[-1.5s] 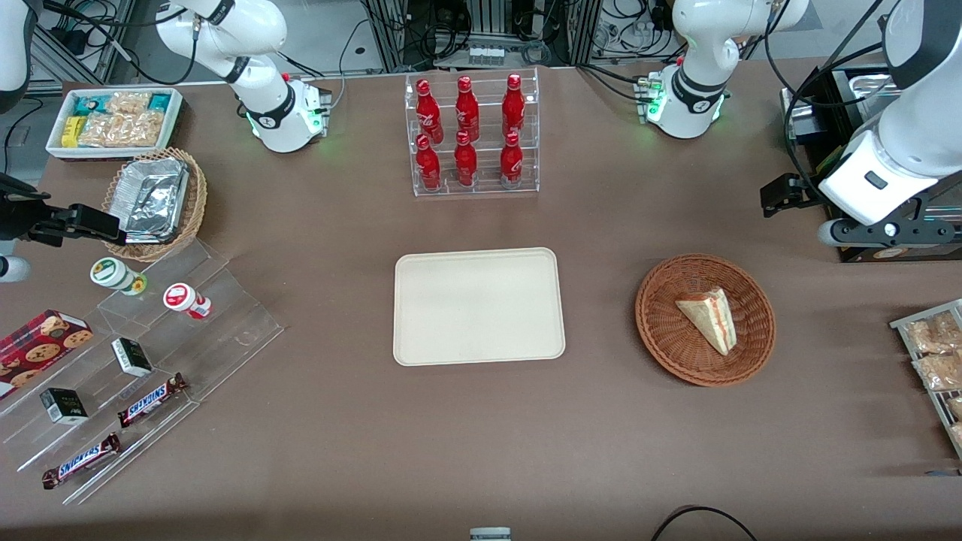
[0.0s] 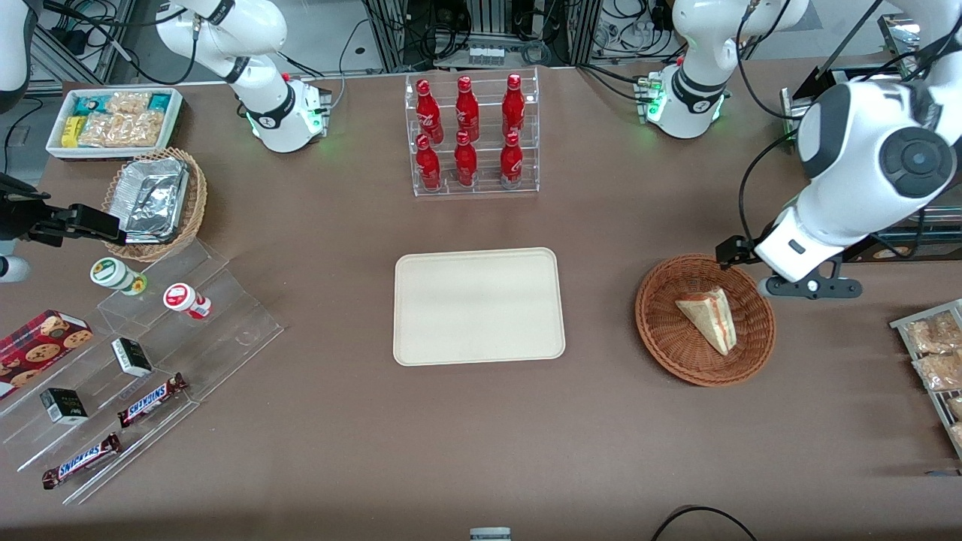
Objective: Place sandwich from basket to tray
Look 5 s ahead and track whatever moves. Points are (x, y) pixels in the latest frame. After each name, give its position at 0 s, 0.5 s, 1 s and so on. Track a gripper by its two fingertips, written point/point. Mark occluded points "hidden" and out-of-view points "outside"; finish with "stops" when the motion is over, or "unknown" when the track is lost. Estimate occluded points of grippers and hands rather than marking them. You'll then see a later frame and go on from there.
triangular sandwich: (709, 319) (709, 319) (709, 319) (709, 319) (709, 319) (709, 319) (709, 319) (709, 320) (715, 317) (706, 310) (633, 306)
gripper: (725, 265)/(777, 267) (709, 277)/(757, 279) (709, 287)/(754, 279) (718, 298)/(754, 278) (711, 303)/(746, 282) (704, 311)/(737, 290) (696, 317)/(728, 296) (698, 314)/(717, 301) (707, 307)/(717, 302) (705, 299)/(712, 296) (634, 282)/(641, 281)

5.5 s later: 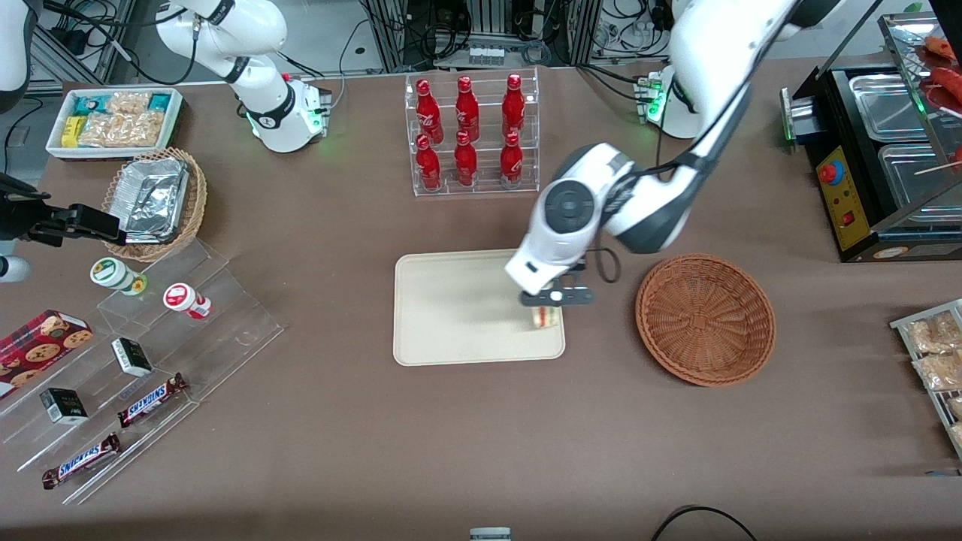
triangular sandwich: (543, 301) (511, 303) (484, 305) stops
gripper: (543, 276)/(550, 275) (488, 279)/(495, 279) (479, 287)/(485, 286) (473, 286)/(479, 286) (462, 288)/(489, 284) (450, 290)/(492, 285) (463, 287)/(507, 282) (522, 301)/(571, 297) (580, 297)/(630, 295) (642, 277)/(695, 279) (737, 237)/(793, 244)

